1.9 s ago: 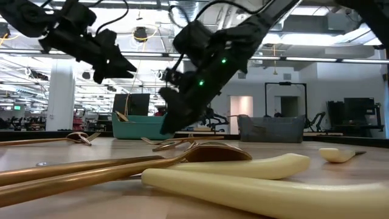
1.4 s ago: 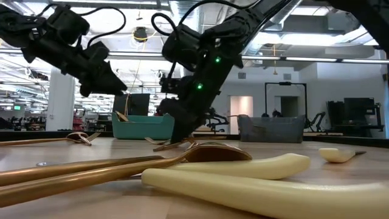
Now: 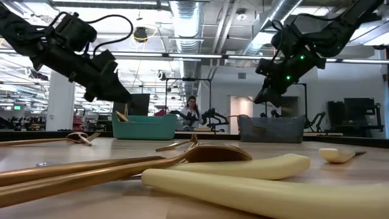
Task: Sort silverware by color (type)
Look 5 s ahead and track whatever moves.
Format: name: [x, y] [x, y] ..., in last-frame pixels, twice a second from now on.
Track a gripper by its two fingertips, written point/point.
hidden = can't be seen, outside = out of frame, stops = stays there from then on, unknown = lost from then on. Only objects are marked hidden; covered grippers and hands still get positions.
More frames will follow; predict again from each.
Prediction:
copper fork: [266, 109] [271, 127] [272, 131] stops
copper fork: [179, 144] [179, 144] [179, 144] [179, 144] [178, 144] [227, 144] [241, 144] [244, 144] [253, 144] stops
robot's left gripper: [128, 102]/[132, 99] [129, 110]/[133, 107] [134, 103]/[138, 100] [133, 105]/[136, 102] [131, 107]/[134, 105] [129, 109]/[133, 107] [125, 113]/[129, 112] [124, 115]/[127, 114] stops
robot's right gripper: [254, 103]/[255, 101] [232, 93]/[235, 97] [200, 96]/[206, 99] [191, 124]/[198, 125] [191, 132]/[198, 133] [199, 139]/[202, 139] [210, 121]/[212, 121] [215, 143]/[221, 141] [221, 146]/[223, 145] [224, 132]/[229, 131] [237, 146]/[244, 144]

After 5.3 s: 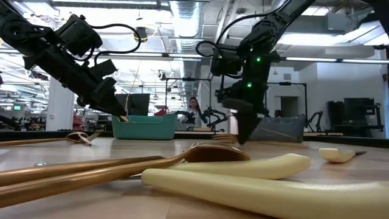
copper fork: [255, 141] [258, 103] [264, 115] [267, 129] stops
robot's left gripper: [121, 115]/[125, 115] [121, 115]/[125, 115] [119, 116]/[123, 116] [116, 121]/[120, 120] [110, 128]/[114, 126] [115, 120]/[117, 120] [108, 123]/[112, 123] [94, 113]/[99, 110] [75, 123]/[83, 121] [64, 135]/[74, 135] [71, 139]/[76, 140]
robot's right gripper: [243, 144]/[243, 144] [242, 95]/[242, 95] [252, 115]/[252, 114] [242, 109]/[245, 108] [203, 87]/[207, 88] [187, 48]/[190, 56] [176, 74]/[181, 82] [167, 58]/[171, 64] [174, 77]/[179, 82] [177, 89]/[182, 92] [177, 90]/[182, 93]

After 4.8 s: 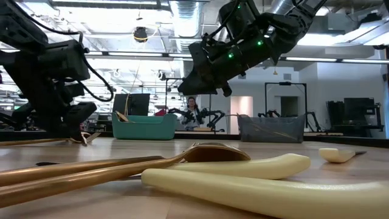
copper spoon: [81, 137] [86, 137] [87, 138] [87, 138] [86, 138] [86, 138] [97, 125] [111, 68] [114, 33] [120, 13] [131, 12]
robot's left gripper: [67, 140]/[77, 142] [85, 134]/[85, 134] [121, 80]/[121, 80] [92, 110]/[94, 110] [82, 132]/[91, 132] [84, 141]/[90, 142] [94, 138]/[95, 138] [134, 63]/[134, 63] outside outside outside
robot's right gripper: [178, 90]/[183, 93] [176, 87]/[181, 92] [168, 70]/[173, 77] [168, 72]/[173, 79] [172, 82]/[178, 88] [175, 86]/[180, 91] [178, 93]/[184, 98] [167, 68]/[171, 75] [160, 44]/[164, 53] outside outside

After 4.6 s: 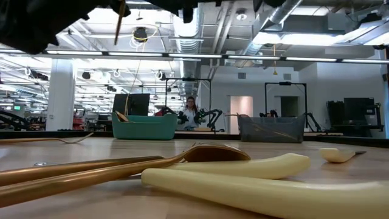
copper spoon: [122, 9] [134, 13] [154, 28] [165, 63] [146, 105] [139, 123] stops
copper fork: [44, 139] [44, 139] [44, 139] [44, 139] [44, 139] [44, 139] [44, 139] [44, 139] [45, 139] [83, 108] [136, 62]
robot's left gripper: outside outside [140, 16]/[142, 14] [120, 55]/[124, 53] [119, 72]/[122, 72] [100, 103]/[102, 102] [72, 125]/[76, 125] [54, 131]/[58, 131] [49, 143]/[50, 143] [110, 99]/[110, 99] [148, 53]/[148, 53]
robot's right gripper: outside outside [155, 47]/[156, 47] [164, 77]/[165, 78] [158, 114]/[160, 114] [157, 81]/[166, 83] [163, 77]/[168, 81] [185, 53]/[189, 59] [194, 62]/[197, 71] [216, 36]/[221, 45] [196, 30]/[199, 43]

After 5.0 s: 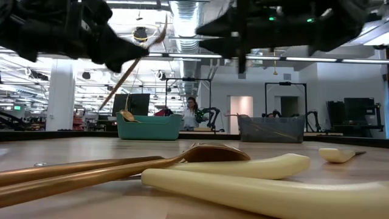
copper fork: [136, 62] [154, 61] [163, 62] [160, 66] [159, 63] [173, 55] [216, 61] [259, 86] [269, 128] stops
robot's left gripper: [148, 53]/[148, 53] [161, 48]/[161, 48] [164, 49]/[164, 49] [163, 55]/[162, 55] [158, 50]/[158, 49] [162, 47]/[161, 46] [158, 99]/[158, 97] [153, 109]/[153, 109] [147, 118]/[148, 118] [151, 59]/[151, 58] [110, 42]/[110, 40]
robot's right gripper: [196, 30]/[199, 43] [152, 20]/[156, 34] [155, 33]/[161, 42] [172, 31]/[176, 36] [152, 28]/[154, 34] [154, 29]/[154, 30] [203, 37]/[204, 37] [240, 73]/[241, 73] [241, 85]/[248, 81] [204, 62]/[208, 70] [159, 50]/[162, 63]

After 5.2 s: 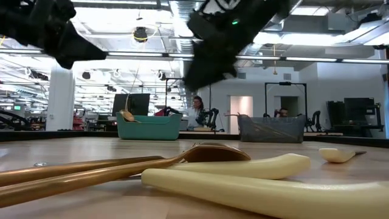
cream-handled knife: [340, 155] [340, 155] [340, 155] [340, 155] [333, 154] [324, 152] [315, 149] [301, 146] [298, 145] [296, 145] [291, 146]
robot's left gripper: [105, 57]/[105, 56] [108, 64]/[107, 63] [121, 58]/[121, 58] [118, 83]/[118, 83] [124, 76]/[125, 76] [131, 74]/[132, 74] [147, 70]/[147, 70] [152, 73]/[152, 73] [146, 85]/[147, 85] [120, 124]/[121, 124] [132, 100]/[133, 100]
robot's right gripper: [179, 85]/[187, 90] [274, 112]/[290, 114] [321, 130]/[343, 130] [356, 162]/[385, 158] [317, 130]/[335, 126] [319, 110]/[338, 107] [329, 146]/[358, 148] [316, 157]/[336, 155] [288, 112]/[296, 109] [281, 157]/[286, 153] [256, 140]/[259, 140]

